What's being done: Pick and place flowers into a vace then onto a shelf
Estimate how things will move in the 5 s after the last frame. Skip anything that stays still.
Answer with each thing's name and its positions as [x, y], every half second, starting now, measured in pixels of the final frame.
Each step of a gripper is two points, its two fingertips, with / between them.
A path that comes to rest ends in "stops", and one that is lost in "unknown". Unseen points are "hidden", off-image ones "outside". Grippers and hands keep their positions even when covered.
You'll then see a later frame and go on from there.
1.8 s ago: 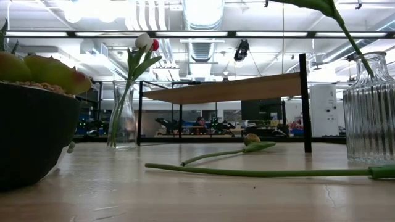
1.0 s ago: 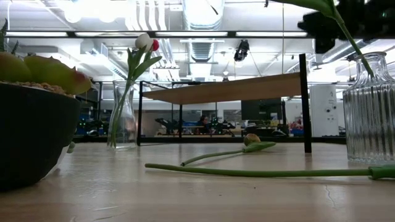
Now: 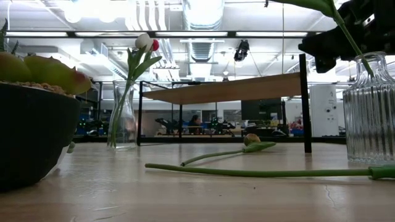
dark red tulip: hidden [128, 12] [121, 20] [122, 34] [123, 57] [123, 63] [125, 66] stops
robot's left gripper: outside outside outside [129, 12]/[129, 12] [129, 44]/[129, 44] [128, 49]/[128, 47] [128, 15]/[129, 8] [137, 9]/outside [162, 4]/outside [187, 36]/[198, 21] [198, 76]/[213, 67]

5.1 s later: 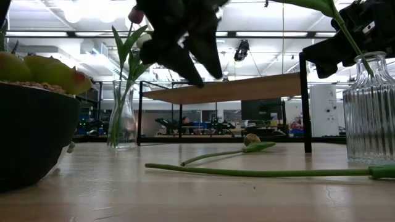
peach pink tulip: [238, 149] [238, 149] [238, 149] [238, 149] [236, 149] [229, 148] [218, 140] [192, 97] [148, 38] [118, 18] [122, 25]
robot's left gripper: [201, 83]/[215, 76] [212, 111]/[229, 108] [216, 134]/[234, 131] [215, 142]/[235, 140] [210, 152]/[229, 149] [211, 154]/[217, 154] [202, 149]/[202, 149] [184, 78]/[184, 78] [175, 3]/[175, 3] outside outside

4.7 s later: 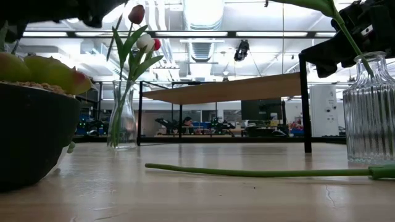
peach pink tulip: [118, 23] [124, 26] [131, 28] [136, 30] [138, 32] [140, 34] [138, 45] [136, 59] [133, 73] stops
robot's left gripper: outside [136, 4]/[136, 4] [141, 20]/[141, 20] [141, 18]/[141, 18] [144, 4]/[144, 4] [151, 13]/[151, 13] [145, 37]/[145, 37] [139, 52]/[139, 52] [135, 58]/[139, 58] [138, 38]/[139, 32] [124, 47]/[120, 38]

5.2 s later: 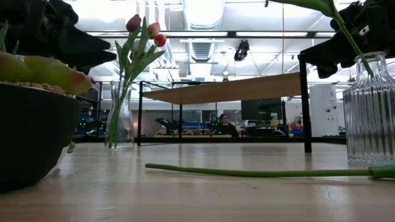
robot's left gripper: [114, 50]/[109, 41] [98, 56]/[93, 49] [94, 61]/[93, 61] [95, 67]/[95, 67] [95, 68]/[95, 68] stops
robot's right gripper: [300, 56]/[299, 58] [300, 56]/[299, 58] [303, 18]/[301, 21] outside outside outside outside outside outside outside/[361, 35] outside

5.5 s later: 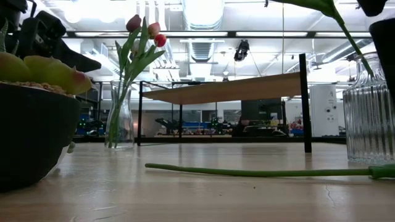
flower with long green stem: [290, 172] [293, 171] [296, 170] [323, 166] [333, 109] [299, 29] [326, 5] [376, 10] [365, 19] [359, 32] [360, 46]
robot's left gripper: [98, 68]/[98, 68] [98, 67]/[98, 67] [98, 65]/[98, 65] [98, 65]/[98, 65] [98, 65]/[98, 65] [99, 63]/[99, 63] [99, 59]/[99, 59] stops

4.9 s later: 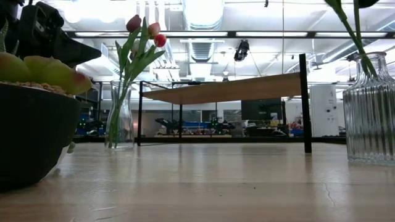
flower with long green stem: [359, 43] [361, 55] [362, 62] [366, 65] [369, 68] stops
flower with broad green leaf: [357, 42] [356, 42] [349, 42] stops
robot's left gripper: [99, 56]/[99, 56] [99, 57]/[99, 56] [99, 57]/[99, 57] [99, 57]/[99, 57] [99, 57]/[99, 57] [99, 57]/[99, 56] [99, 56]/[99, 56] [95, 58]/[95, 58] [93, 48]/[93, 48] [100, 72]/[96, 67] [106, 89]/[104, 84]
robot's right gripper: outside outside outside outside outside outside [322, 23]/[322, 23] [322, 44]/[322, 44] [323, 46]/[323, 46] stops

